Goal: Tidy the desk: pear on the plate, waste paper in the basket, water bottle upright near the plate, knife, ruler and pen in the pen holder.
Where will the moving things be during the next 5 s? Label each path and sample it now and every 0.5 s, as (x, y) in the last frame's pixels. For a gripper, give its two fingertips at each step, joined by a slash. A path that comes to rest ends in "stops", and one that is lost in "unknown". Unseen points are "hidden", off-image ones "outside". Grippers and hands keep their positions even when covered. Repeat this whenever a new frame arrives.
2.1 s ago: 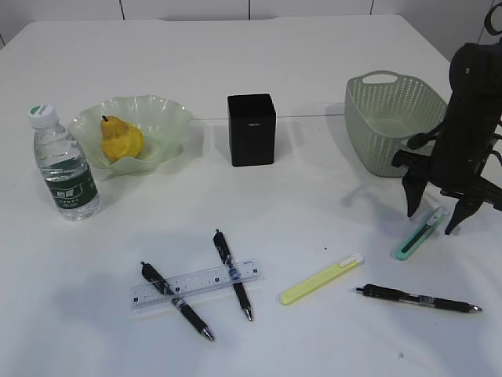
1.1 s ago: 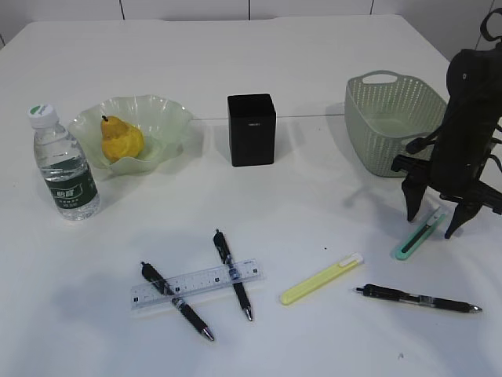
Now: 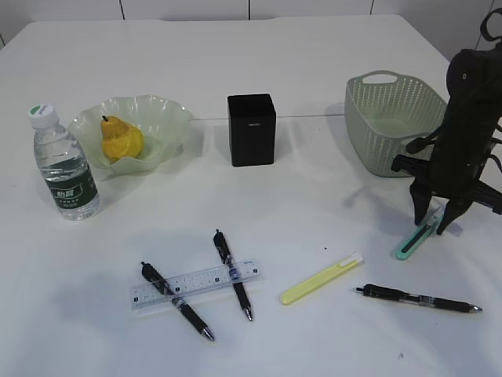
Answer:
green utility knife: (421, 233) (421, 233) (420, 233) (425, 238) (432, 243) (421, 222) (393, 184) (364, 145) (339, 99) (316, 46) (296, 34)
robot's right gripper: (420, 223)/(440, 232) (419, 225)/(439, 234) (421, 225)/(433, 231) (426, 228)/(438, 232) (428, 237)/(441, 241) (429, 224)/(442, 227) (437, 184)/(451, 187) (364, 146)/(376, 146) (312, 61)/(322, 61) (304, 16)/(314, 14) (283, 22)/(293, 20)

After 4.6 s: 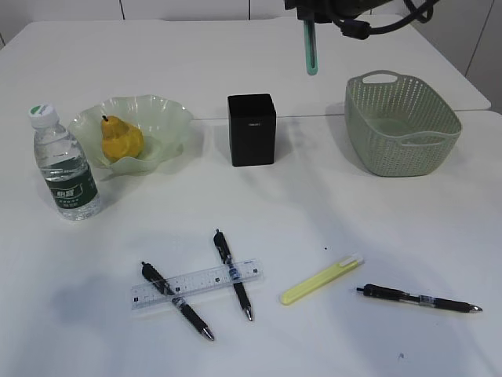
green utility knife: (310, 31) (288, 35) (260, 39) (259, 51) (258, 74) (257, 88) (252, 103) (246, 118) stops
robot's right gripper: (300, 14)/(310, 13) (267, 27)/(277, 25) (252, 30)/(262, 28) (250, 47)/(259, 45) (250, 63)/(259, 60) (250, 81)/(259, 79) (249, 85)/(259, 82) (246, 91)/(261, 88) (240, 68)/(255, 65) (247, 71)/(262, 65) (297, 95)/(313, 88)

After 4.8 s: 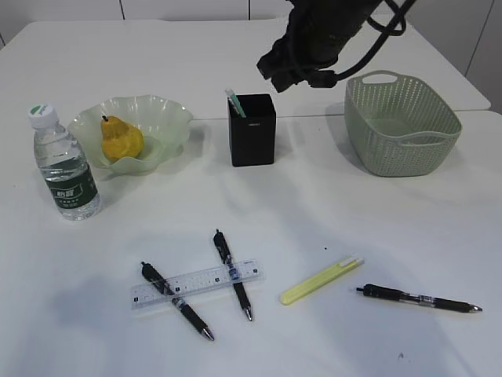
robot's left gripper: outside outside outside outside outside/(8, 226) (62, 207)/(84, 230) (128, 178)/(150, 200) (197, 211)/(217, 235) (262, 179)/(288, 195) (266, 217)/(290, 234) (302, 231)/(324, 250)
robot's right gripper: (278, 88)/(293, 81) (332, 95)/(351, 90) (356, 41)/(378, 36) (411, 30)/(435, 25) (500, 73)/outside outside outside outside stops

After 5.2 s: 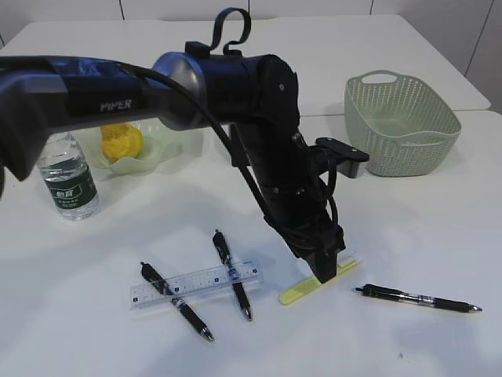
yellow utility knife: (322, 279) (322, 279) (322, 279) (321, 279) (319, 278) (318, 274) (316, 270) (318, 273) (326, 261) (324, 224) (311, 172)
robot's left gripper: (307, 253)/(328, 272) (307, 268)/(326, 289) (306, 265)/(325, 286) (303, 260)/(320, 281) (305, 264)/(320, 288) (306, 265)/(314, 280) (307, 269)/(311, 276) (309, 273)/(312, 279) (321, 258)/(325, 264) (328, 221)/(333, 226) (311, 167)/(317, 172)

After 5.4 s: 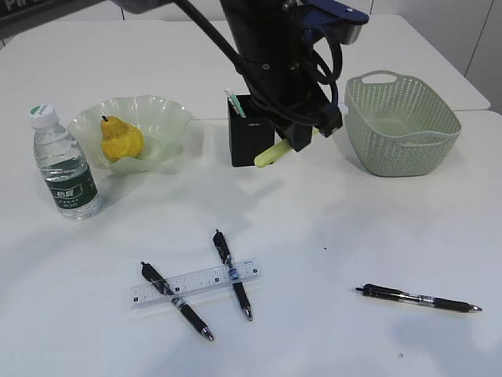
yellow utility knife: (301, 135) (288, 91) (275, 47) (269, 25) (292, 21) (288, 20) (274, 28) hidden (255, 30) (255, 40) (249, 34)
robot's left gripper: (289, 132)/(295, 137) (247, 77)/(253, 80) (257, 43)/(263, 46) (263, 24)/(270, 27) (290, 17)/(297, 18) (285, 17)/(293, 19) (256, 10)/(264, 12) outside (256, 29)/(264, 31) (255, 41)/(262, 43) (249, 36)/(256, 38)

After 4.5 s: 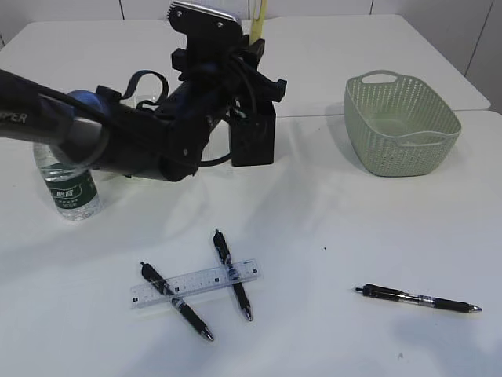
yellow utility knife: (255, 41) (250, 34) (252, 46) (251, 43) (254, 42) (250, 59) (249, 69) (247, 73) (250, 83) (251, 89) (252, 92)
robot's left gripper: (255, 41)/(262, 43) (249, 35)/(256, 37) (253, 50)/(260, 52) (252, 47)/(259, 49) (253, 45)/(260, 47) (249, 60)/(256, 61) (246, 67)/(253, 69) (247, 73)/(253, 75) (249, 85)/(256, 87) (250, 91)/(257, 93) (250, 94)/(257, 96)

